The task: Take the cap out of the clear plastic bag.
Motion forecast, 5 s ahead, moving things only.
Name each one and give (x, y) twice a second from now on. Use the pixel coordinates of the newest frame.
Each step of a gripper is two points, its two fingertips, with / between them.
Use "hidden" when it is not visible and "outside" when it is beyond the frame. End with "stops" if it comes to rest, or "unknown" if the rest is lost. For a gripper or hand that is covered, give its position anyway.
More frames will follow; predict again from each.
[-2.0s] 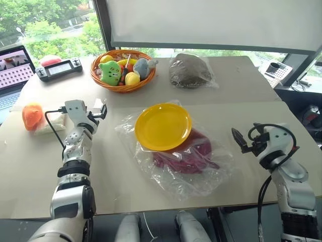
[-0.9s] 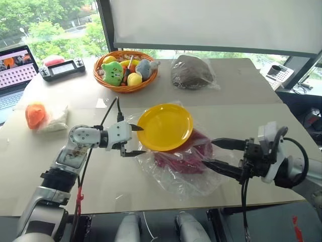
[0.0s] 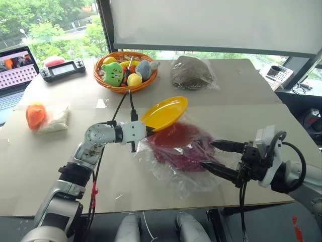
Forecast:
yellow plate: (164, 114) (159, 111) (125, 102) (88, 99) (61, 95) (53, 99) (50, 99) (53, 98) (52, 99) (54, 98) (59, 97)
left gripper: (154, 129)/(154, 132) (153, 129)/(152, 132) (124, 115)/(123, 119) (91, 105)/(90, 109) (72, 94)/(90, 104) (123, 101)/(134, 121) (117, 120)/(125, 137) (115, 128)/(125, 143) (106, 125)/(117, 142) (114, 117)/(118, 138) (123, 125)/(124, 140)
right gripper: (209, 143)/(200, 162) (207, 142)/(196, 161) (205, 142)/(194, 161) (203, 142)/(192, 160) (203, 142)/(192, 160) (199, 139)/(188, 158) (189, 131)/(177, 149) (182, 119)/(171, 134) (152, 127)/(141, 145) (166, 121)/(154, 140) (183, 123)/(170, 140)

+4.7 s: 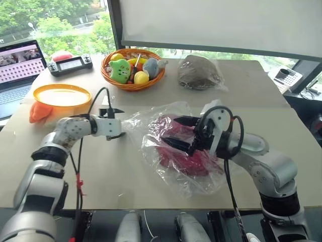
yellow plate: (62, 95) (56, 98) (50, 101) (50, 101) (50, 101) (50, 101) (50, 101) (50, 101) (50, 102) (52, 104) (56, 104)
dark red cap: (184, 145) (179, 148) (174, 151) (175, 155) (181, 151) (181, 151) (181, 151) (179, 151) (178, 151) (177, 152) (184, 155)
clear plastic bag: (181, 149) (177, 152) (173, 156) (176, 158) (180, 154) (181, 154) (180, 154) (178, 153) (175, 154) (176, 155) (185, 158)
left gripper: (125, 112)/(126, 133) (122, 133)/(123, 145) (120, 154)/(120, 158) (132, 178)/(131, 187) (135, 155)/(132, 174) (132, 134)/(131, 154) (125, 135)/(127, 152) (99, 160)/(105, 178) (86, 173)/(94, 192) (91, 170)/(100, 188) (96, 167)/(105, 185)
right gripper: (173, 119)/(160, 138) (190, 125)/(176, 142) (208, 131)/(192, 146) (210, 131)/(194, 146) (209, 130)/(194, 146) (183, 144)/(175, 165) (155, 158)/(151, 184) (146, 159)/(142, 182) (137, 162)/(133, 184) (133, 168)/(132, 183) (146, 177)/(146, 180)

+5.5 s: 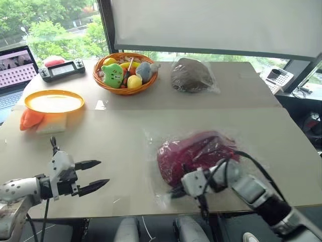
yellow plate: (54, 102) (51, 103) (57, 101) (62, 99) (63, 99) (62, 98) (61, 97) (62, 98) (60, 98) (56, 100) (57, 100)
dark red cap: (198, 158) (209, 137) (211, 136) (213, 135) (214, 134) (214, 132) (214, 131) (216, 130) (215, 129) (212, 129) (211, 129)
clear plastic bag: (202, 162) (213, 142) (215, 141) (217, 141) (217, 140) (218, 138) (218, 137) (219, 136) (217, 135) (214, 134) (214, 135)
left gripper: (101, 162)/(110, 179) (107, 158)/(115, 174) (110, 155)/(118, 172) (114, 152)/(122, 169) (119, 149)/(126, 166) (126, 143)/(132, 161) (133, 137)/(138, 155) stops
right gripper: (168, 192)/(169, 196) (188, 163)/(189, 166) (192, 165)/(194, 168) (196, 166)/(198, 170) (194, 163)/(196, 171) (185, 162)/(184, 168) (176, 162)/(173, 165) (194, 155)/(191, 159) (193, 156)/(190, 159) (185, 158)/(183, 161) (181, 164)/(178, 165)

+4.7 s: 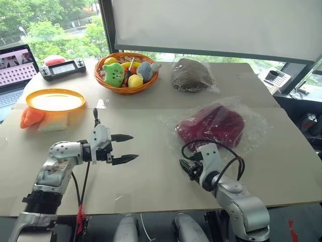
dark red cap: (211, 129) (212, 130) (210, 134) (207, 132) (200, 128) (201, 129) (203, 129) (206, 124) (209, 121) (209, 121) (207, 121)
clear plastic bag: (213, 134) (215, 135) (212, 138) (209, 136) (200, 134) (200, 137) (200, 137) (203, 134) (206, 131) (208, 128) (205, 126)
left gripper: (134, 138)/(139, 155) (133, 139)/(138, 157) (133, 139)/(139, 156) (135, 140)/(141, 158) (137, 141)/(142, 158) (137, 139)/(143, 157) (137, 138)/(143, 156) (137, 140)/(142, 157) (137, 139)/(142, 157) (142, 138)/(148, 156) (157, 137)/(163, 151)
right gripper: (182, 159)/(180, 160) (180, 167)/(178, 169) (187, 164)/(185, 166) (181, 157)/(179, 159) (178, 151)/(177, 153) (188, 156)/(183, 161) (169, 153)/(160, 162) (171, 147)/(165, 158) (186, 147)/(182, 155) (190, 144)/(187, 149) (189, 132)/(186, 135)

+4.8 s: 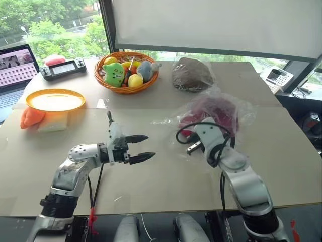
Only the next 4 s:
dark red cap: (209, 120) (203, 122) (199, 124) (196, 127) (172, 138) (136, 145) (105, 94) (128, 108) (143, 117)
clear plastic bag: (207, 126) (200, 125) (196, 125) (195, 126) (192, 125) (191, 124) (188, 125) (174, 143) (166, 154)
left gripper: (149, 137)/(156, 153) (169, 137)/(173, 147) (182, 135)/(184, 141) (179, 135)/(180, 139) (151, 142)/(151, 144) (105, 151)/(105, 153) (68, 117)/(68, 120) (95, 126)/(96, 128) (110, 132)/(112, 134)
right gripper: (190, 135)/(188, 138) (187, 128)/(184, 131) (184, 125)/(182, 128) (183, 127)/(180, 130) (181, 131)/(179, 133) (181, 133)/(178, 136) (179, 134)/(177, 136) (177, 149)/(178, 153) (176, 158)/(179, 163)

